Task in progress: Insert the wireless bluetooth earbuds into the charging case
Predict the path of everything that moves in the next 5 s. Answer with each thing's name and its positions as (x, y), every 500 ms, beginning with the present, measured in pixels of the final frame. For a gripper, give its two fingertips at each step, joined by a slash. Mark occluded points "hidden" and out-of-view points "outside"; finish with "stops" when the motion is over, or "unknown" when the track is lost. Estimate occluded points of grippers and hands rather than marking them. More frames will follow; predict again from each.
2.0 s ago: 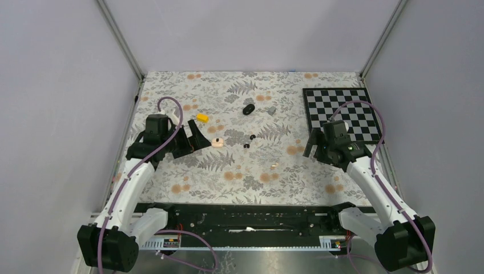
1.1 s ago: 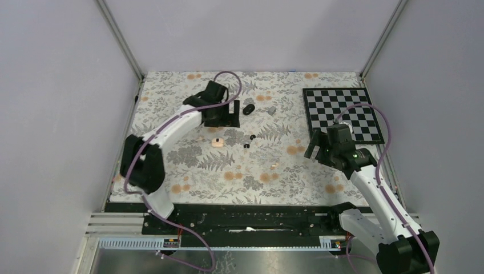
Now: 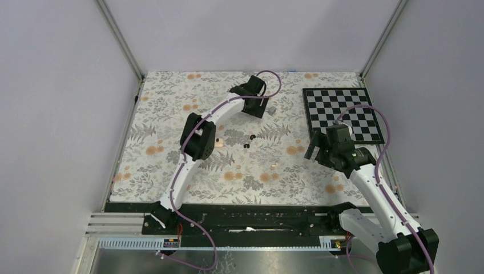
black earbud charging case: hidden hidden hidden (254, 123) (261, 142) (268, 147) (273, 151) (272, 152) (275, 152) (274, 154) (269, 149)
robot's left gripper: (246, 112)/(259, 116) (246, 108)/(258, 113) (250, 109)/(257, 112) (247, 121)/(254, 123) (258, 145)/(264, 145) (266, 150)/(271, 150) (269, 155)/(275, 157) (268, 155)/(274, 157) (265, 152)/(279, 157) (247, 144)/(260, 147) (257, 152)/(260, 151)
robot's right gripper: (306, 155)/(327, 163) (306, 156)/(326, 164) (305, 157)/(326, 165) (305, 156)/(326, 164) (297, 152)/(313, 163) (280, 138)/(289, 151) (275, 142)/(279, 150) (274, 142)/(279, 152) (272, 146)/(274, 150) (272, 148)/(275, 149) (266, 143)/(268, 142)

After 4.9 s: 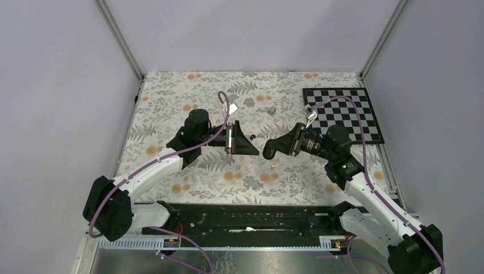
robot's left gripper: (256, 153)/(260, 152) (264, 149)/(264, 148) (266, 149)/(266, 148) (267, 150)/(267, 150) (266, 149)/(267, 149) (266, 149)/(266, 148) (266, 148)/(267, 148) (266, 147)/(266, 147) (265, 148)/(265, 148) (258, 141)/(260, 141) (256, 138)/(261, 138)

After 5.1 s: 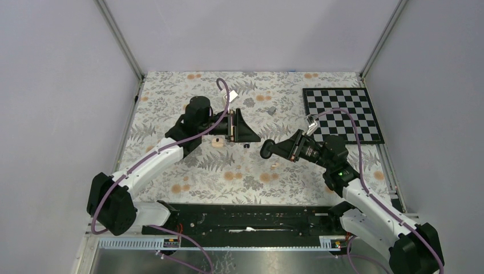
black earbud charging case: (267, 149) (265, 146) (265, 146) (265, 146) (265, 146) (266, 148) (266, 148) (266, 148) (267, 149) (269, 151) (277, 152)
robot's left gripper: (256, 138)/(261, 138) (262, 147)/(267, 146) (265, 146)/(267, 145) (264, 146)/(266, 145) (263, 144)/(265, 143) (260, 140)/(261, 139) (262, 148)/(267, 145) (266, 150)/(269, 148) (263, 147)/(265, 145) (261, 144)/(264, 143) (249, 141)/(258, 143)

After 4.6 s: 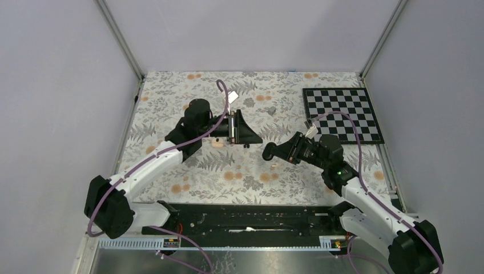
black earbud charging case: (269, 151) (278, 152) (286, 154) (289, 158) (291, 163) (284, 160) (270, 153) (266, 148) stops
robot's left gripper: (259, 140)/(263, 140) (248, 143)/(259, 145) (237, 142)/(254, 147) (222, 146)/(241, 148) (220, 149)/(239, 152) (228, 155)/(247, 160) (244, 150)/(250, 148) (255, 151)/(257, 150) (259, 154)/(260, 152) stops
robot's right gripper: (269, 150)/(271, 151) (278, 146)/(281, 149) (289, 154)/(292, 157) (296, 153)/(301, 155) (293, 161)/(297, 162) (282, 154)/(286, 156) (268, 149)/(270, 150) (266, 147)/(266, 147) stops

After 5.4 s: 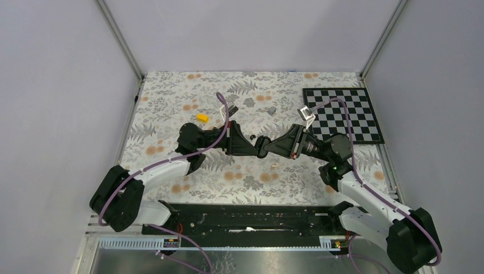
black earbud charging case: (262, 147) (262, 156) (262, 159) (261, 158) (260, 157) (259, 158) (256, 154) (254, 149) (252, 144) (249, 140) (247, 141)
robot's left gripper: (260, 152)/(259, 151) (261, 145)/(260, 144) (253, 148)/(263, 153) (250, 149)/(261, 155) (243, 148)/(255, 154) (241, 149)/(246, 154) (238, 145)/(242, 152) (242, 145)/(242, 147) (245, 144)/(241, 145) (247, 141)/(240, 140) (247, 141)/(241, 140)
robot's right gripper: (263, 147)/(263, 147) (262, 158)/(262, 157) (262, 158)/(262, 157) (262, 157)/(262, 156) (262, 156)/(262, 156) (262, 158)/(261, 157) (258, 153)/(257, 153) (257, 148)/(256, 147) (254, 144)/(253, 144) (251, 140)/(250, 140) (250, 141)/(248, 141)

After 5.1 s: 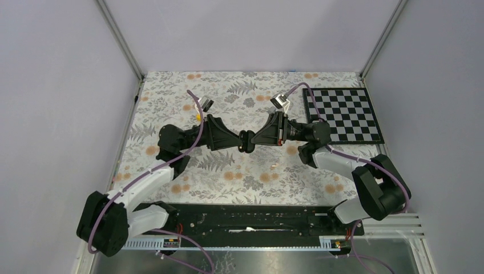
robot's left gripper: (246, 140)/(243, 140) (247, 140)/(245, 140) (245, 139)/(242, 139) (243, 138)/(242, 138) (243, 138)/(242, 138) (244, 138)/(241, 138) (243, 134)/(242, 134) (243, 136)/(244, 136) (243, 137)/(243, 137) (242, 136)/(242, 136) (237, 135)/(238, 134)

